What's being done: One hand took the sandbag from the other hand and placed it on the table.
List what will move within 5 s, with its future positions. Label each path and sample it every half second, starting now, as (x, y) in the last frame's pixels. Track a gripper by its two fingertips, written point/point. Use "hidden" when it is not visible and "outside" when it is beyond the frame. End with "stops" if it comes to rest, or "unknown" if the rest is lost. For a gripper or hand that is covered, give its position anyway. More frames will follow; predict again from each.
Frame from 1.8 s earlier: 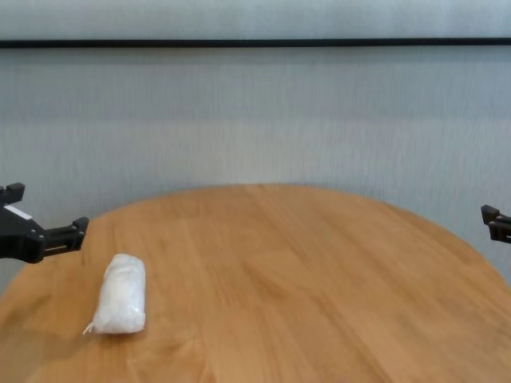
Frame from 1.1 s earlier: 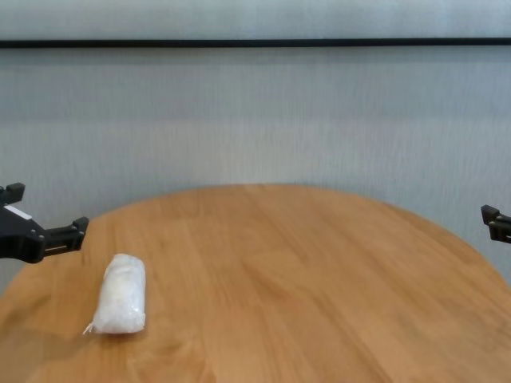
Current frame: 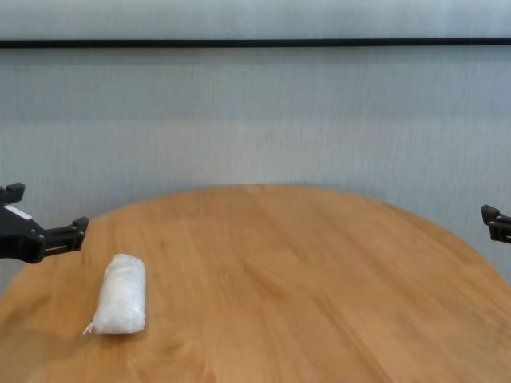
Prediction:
robot's left gripper: (17, 175)/(77, 207) (17, 175)/(77, 207) (18, 175)/(78, 207) (21, 181)/(81, 210) (41, 203)/(101, 227) (54, 221)/(115, 244) (66, 237)/(127, 258) (74, 259)/(134, 277) (85, 273)/(144, 290) (88, 281)/(146, 297) (86, 280)/(144, 297)

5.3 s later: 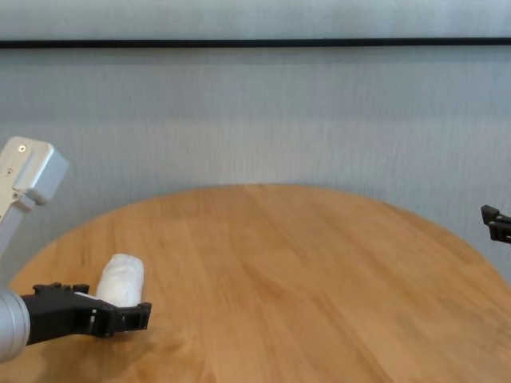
white plastic-wrapped sandbag: (118, 293) (118, 291) (117, 291) (118, 290) (122, 287) (126, 284) stops
robot's left gripper: (84, 279)/(142, 296) (84, 279)/(141, 297) (84, 278)/(141, 296) (84, 276)/(141, 295) (86, 277)/(139, 295) (92, 280)/(133, 293) (96, 281)/(129, 292) stops

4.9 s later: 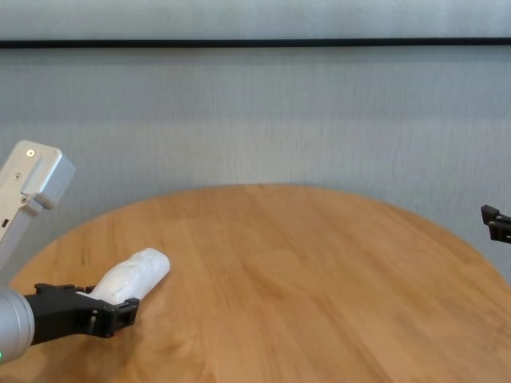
white plastic-wrapped sandbag: (128, 282) (127, 282) (144, 238) (164, 178) (225, 178) (268, 192) (267, 201) (265, 208) stops
robot's left gripper: (96, 281)/(128, 292) (99, 277)/(131, 287) (108, 239)/(141, 249) (126, 177)/(161, 192) (186, 161)/(222, 183) (222, 180)/(256, 206) (222, 195)/(255, 221) stops
robot's right gripper: (480, 209)/outside (480, 209)/outside (480, 209)/outside (480, 209)/outside (480, 209)/outside (480, 209)/outside (480, 209)/outside (473, 214)/outside (468, 254)/(503, 190) (469, 288)/(482, 204) (444, 288)/(446, 200)

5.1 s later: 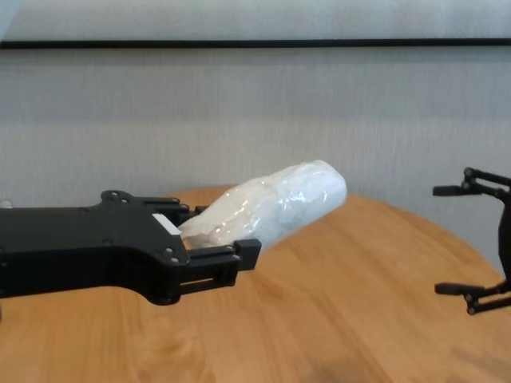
robot's right gripper: (437, 285)/(436, 197) (417, 261)/(411, 175) (399, 242)/(395, 155) (376, 227)/(375, 141) (348, 222)/(345, 134) (327, 224)/(321, 135) (322, 227)/(315, 139) (317, 223)/(309, 134) (310, 221)/(302, 132) (302, 222)/(294, 134) (298, 226)/(288, 138)

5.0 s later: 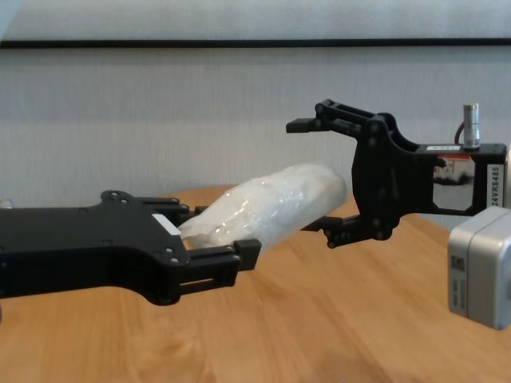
robot's right gripper: (298, 225)/(288, 138) (297, 225)/(288, 137) (297, 222)/(289, 132) (297, 221)/(289, 131) (298, 224)/(288, 135) (300, 228)/(289, 139) (302, 232)/(291, 144) (304, 235)/(293, 147) stops

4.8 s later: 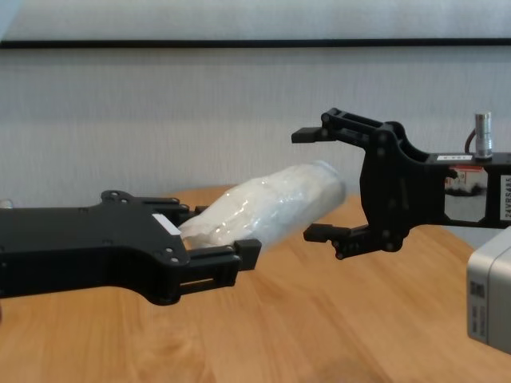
robot's left gripper: (221, 197)/(254, 224) (221, 197)/(254, 224) (221, 197)/(254, 224) (221, 197)/(254, 224) (221, 197)/(254, 224) (221, 197)/(254, 224) (221, 197)/(254, 224) (221, 197)/(254, 224) (217, 195)/(258, 227) (210, 190)/(265, 234) (208, 187)/(267, 234)
robot's right gripper: (304, 236)/(293, 147) (304, 236)/(293, 147) (303, 233)/(293, 150) (301, 223)/(293, 162) (300, 212)/(295, 173) stops

